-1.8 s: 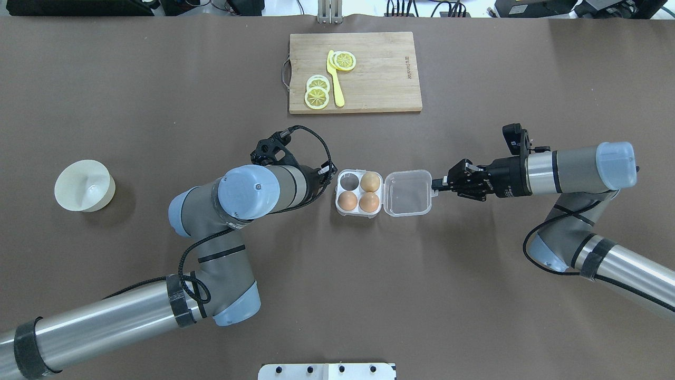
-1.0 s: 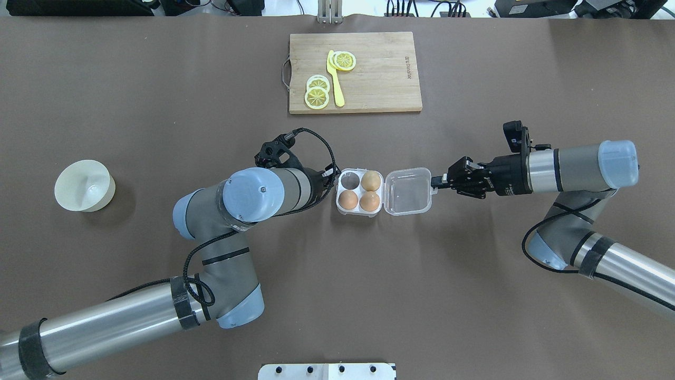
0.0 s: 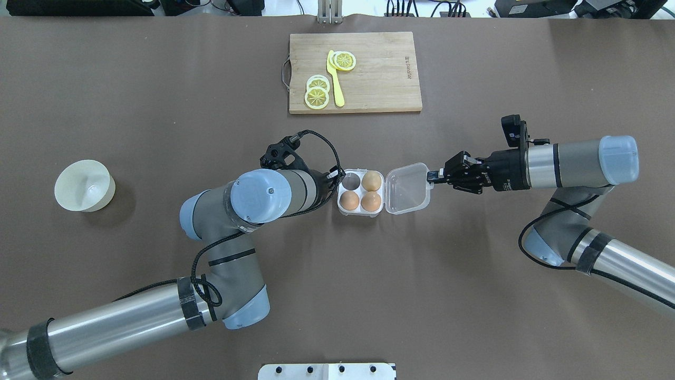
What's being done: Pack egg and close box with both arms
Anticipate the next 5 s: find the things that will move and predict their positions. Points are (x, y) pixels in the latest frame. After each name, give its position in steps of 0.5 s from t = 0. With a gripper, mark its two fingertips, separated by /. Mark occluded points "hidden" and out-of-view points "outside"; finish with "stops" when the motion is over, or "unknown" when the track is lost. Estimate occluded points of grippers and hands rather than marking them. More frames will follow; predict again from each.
clear plastic egg box: (384, 190) (384, 190) (383, 190) (380, 189) (376, 188) (373, 190) stops
small plastic latch tab: (430, 179) (426, 175) (418, 170) (407, 165) (399, 161) (391, 161) (381, 168) stops
robot's right gripper: (427, 178)/(427, 178) (422, 175)/(422, 175) (414, 171)/(415, 172) (405, 167)/(405, 167) (398, 162)/(398, 163) (388, 163)/(388, 164) (376, 169)/(377, 169) (373, 167)/(374, 170) (371, 164)/(376, 171) stops

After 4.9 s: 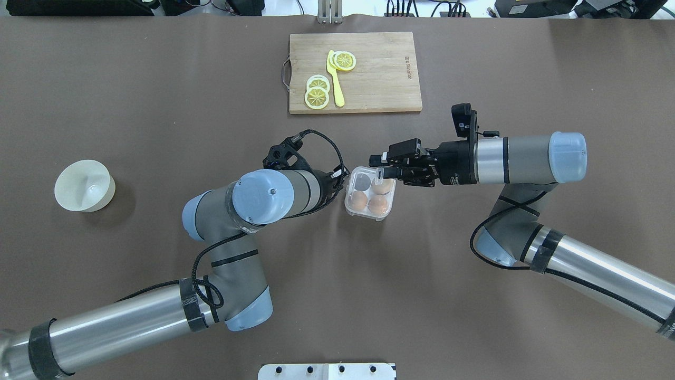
small plastic latch tab: (381, 173) (381, 173) (381, 173) (380, 173) (381, 172) (389, 169) (407, 165) (424, 160) (433, 158) stops
robot's left gripper: (341, 185)/(341, 185) (341, 185)/(341, 185) (341, 185)/(341, 185) (341, 185)/(341, 185) (340, 183)/(340, 183) (322, 182)/(322, 182) (305, 174)/(311, 169) (273, 168)/(304, 140) (205, 149)/(241, 123) (127, 125)/(167, 102) (32, 113)/(77, 95)
robot's right gripper: (370, 162)/(378, 173) (370, 162)/(378, 173) (370, 162)/(378, 173) (370, 162)/(378, 173) (369, 162)/(377, 173) (378, 157)/(386, 169) (408, 135)/(420, 154) (456, 108)/(473, 130) (529, 98)/(547, 114) (588, 123)/(613, 127) (634, 138)/(663, 133)

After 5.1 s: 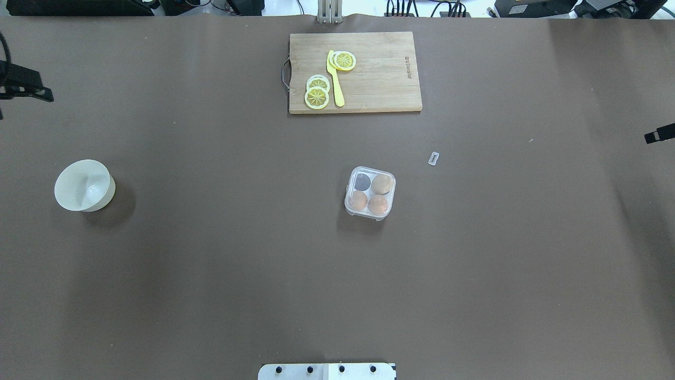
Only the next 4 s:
robot's left gripper: (4, 113)/(51, 97) outside outside outside outside outside outside stops
robot's right gripper: (645, 140)/(674, 134) outside outside outside outside outside stops

